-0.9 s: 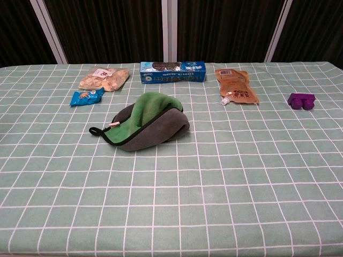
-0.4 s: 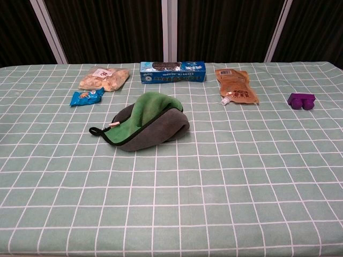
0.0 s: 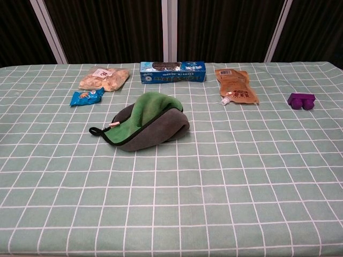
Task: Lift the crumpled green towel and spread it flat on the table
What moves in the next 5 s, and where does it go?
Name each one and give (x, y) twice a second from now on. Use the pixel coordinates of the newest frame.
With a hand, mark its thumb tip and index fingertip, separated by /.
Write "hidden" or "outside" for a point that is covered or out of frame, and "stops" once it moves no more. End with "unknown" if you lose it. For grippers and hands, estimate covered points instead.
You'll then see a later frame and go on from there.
green and grey towel: (148, 122) (148, 122) (148, 122) (149, 123) (151, 123) (156, 121) (166, 100) (173, 78) (161, 72) (158, 70) (161, 70)
left robot hand: outside outside outside outside outside outside outside (28, 82)/(41, 41) (80, 95)/(81, 60) (111, 105)/(108, 77) (119, 98)/(109, 91)
right robot hand: outside (231, 106)/(218, 86) (200, 112)/(187, 95) (181, 120)/(170, 107) (182, 123)/(175, 113) (190, 114)/(187, 106) (185, 66)/(183, 57) (179, 24)/(177, 13) (163, 12)/(162, 4) (158, 8)/(158, 0) (164, 10)/(164, 1)

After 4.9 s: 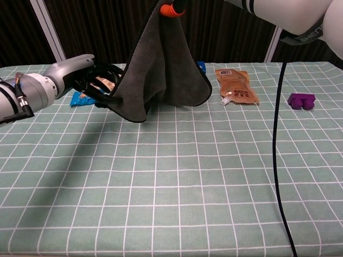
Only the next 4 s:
green and grey towel: (160, 71) (163, 66) (155, 56) (147, 61) (147, 96) (149, 125) (153, 138) (154, 143) (154, 143)
left robot hand: (122, 100)/(111, 93) (110, 89)/(100, 82) (95, 43)/(88, 36) (85, 38)/(78, 33) (91, 98)/(83, 94) (101, 149)/(92, 145) (96, 168)/(114, 139) (58, 139)/(83, 95) outside
right robot hand: (161, 10)/(161, 1) (177, 12)/(176, 2) outside (189, 30)/(190, 19) (194, 71)/(196, 61) (203, 120)/(203, 110) (211, 152)/(205, 121) (262, 129)/(248, 83) outside

